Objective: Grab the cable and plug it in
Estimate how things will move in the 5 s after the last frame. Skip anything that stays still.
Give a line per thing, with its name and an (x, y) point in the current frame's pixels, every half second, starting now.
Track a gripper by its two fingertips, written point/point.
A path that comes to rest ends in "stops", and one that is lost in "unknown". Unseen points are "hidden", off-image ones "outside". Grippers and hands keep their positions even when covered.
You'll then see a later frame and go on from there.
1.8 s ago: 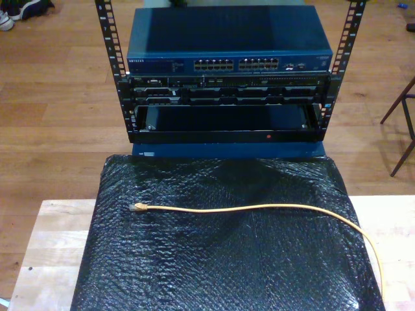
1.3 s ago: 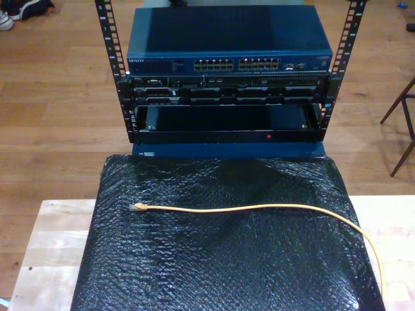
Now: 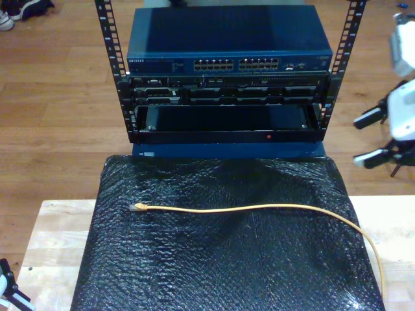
right gripper: (355, 161)/(355, 124) (280, 171)/(278, 131) (219, 175)/(217, 135) (167, 193)/(169, 154) (139, 206)/(143, 166) (116, 218)/(122, 177) (110, 231)/(117, 189) (124, 249)/(129, 204) (172, 265)/(175, 218) (175, 260)/(177, 213) (164, 249)/(167, 205)

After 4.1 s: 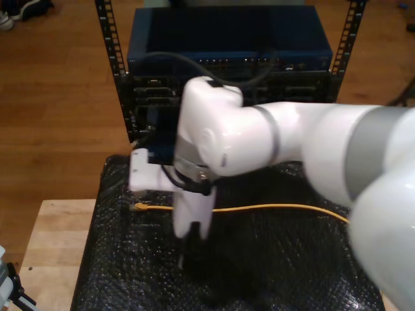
left gripper: (40, 310)/(11, 310) (40, 310)/(11, 310) (41, 310)/(11, 310) (41, 310)/(12, 310) (43, 310)/(14, 310) (45, 310)/(15, 310) (45, 310)/(16, 310) (46, 310)/(16, 310) stops
right gripper: (184, 268)/(185, 220) (172, 258)/(175, 212) (161, 247)/(164, 203) (150, 236)/(154, 194) (150, 226)/(154, 189) (156, 222)/(157, 193) (153, 220)/(154, 195) (151, 219)/(151, 197) (152, 217)/(152, 199) (149, 219)/(149, 201) (145, 221)/(145, 203)

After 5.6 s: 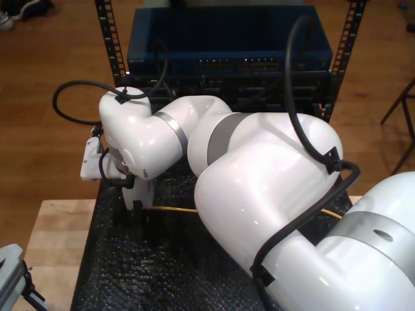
yellow ethernet cable: (278, 206) (278, 206) (278, 206) (278, 206) (278, 206) (279, 203) (284, 196) (297, 196) (312, 204) (325, 217) (332, 225)
left gripper: (49, 308)/(18, 310) (49, 308)/(19, 310) (49, 308)/(19, 310) (52, 308)/(21, 310) (52, 307)/(21, 310) (52, 306)/(21, 310) (58, 302)/(27, 310) (79, 283)/(50, 310) (110, 261)/(85, 303) (155, 244)/(136, 290) (197, 227)/(183, 272)
right gripper: (143, 221)/(143, 206) (144, 217)/(144, 205) (145, 213)/(145, 207) (146, 211)/(146, 206) (147, 208)/(147, 204) (148, 201)/(148, 196) (155, 184)/(155, 180) (177, 180)/(177, 174) (213, 183)/(213, 175) (255, 195)/(255, 186) (273, 203)/(272, 191)

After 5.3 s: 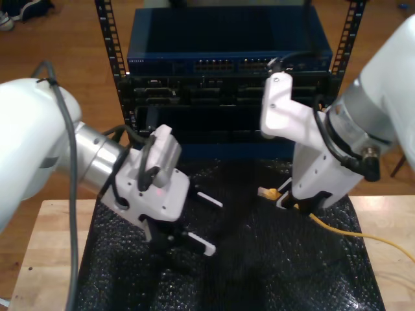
yellow ethernet cable: (335, 230) (335, 239) (332, 246) (330, 245) (327, 245) (326, 247) stops
left gripper: (222, 206)/(213, 251) (244, 189)/(237, 235) (252, 185)/(246, 232) (253, 186)/(247, 232) (254, 187)/(248, 231) (254, 186)/(248, 228) (255, 186)/(249, 225) (256, 190)/(252, 222) (257, 192)/(253, 219) (257, 194)/(254, 215) (257, 195)/(255, 213)
right gripper: (279, 206)/(279, 192) (282, 214)/(283, 199) (278, 219)/(278, 204) (273, 214)/(274, 199) (267, 211)/(268, 196) (265, 213)/(266, 198) (263, 215)/(264, 200) (263, 215)/(264, 200) (263, 214)/(264, 200) (263, 216)/(265, 195) (264, 220)/(267, 185)

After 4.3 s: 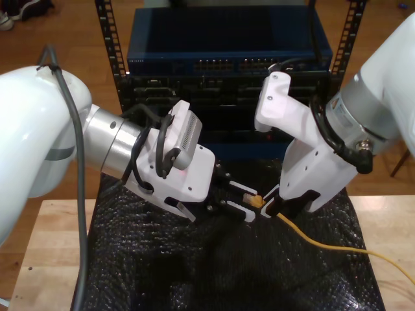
yellow ethernet cable: (326, 246) (327, 248) (328, 251) (329, 250) (328, 244) (328, 238) (328, 232) (328, 224) (324, 217) (322, 210) (321, 203)
left gripper: (257, 193)/(254, 216) (257, 194)/(254, 214) (258, 196)/(255, 211) (256, 192)/(253, 205) (250, 182)/(248, 194) (245, 171)/(243, 182) (240, 162)/(238, 171) (238, 156)/(236, 162) (235, 150)/(233, 154) (231, 145)/(230, 149) (228, 141)/(227, 146)
right gripper: (263, 214)/(264, 200) (263, 218)/(266, 189) (264, 222)/(269, 178) (267, 218)/(271, 163) (275, 202)/(271, 142) (282, 186)/(271, 121) (286, 176)/(274, 106) (287, 174)/(279, 99) (272, 174)/(267, 96) (257, 171)/(253, 99) (249, 164)/(246, 105)

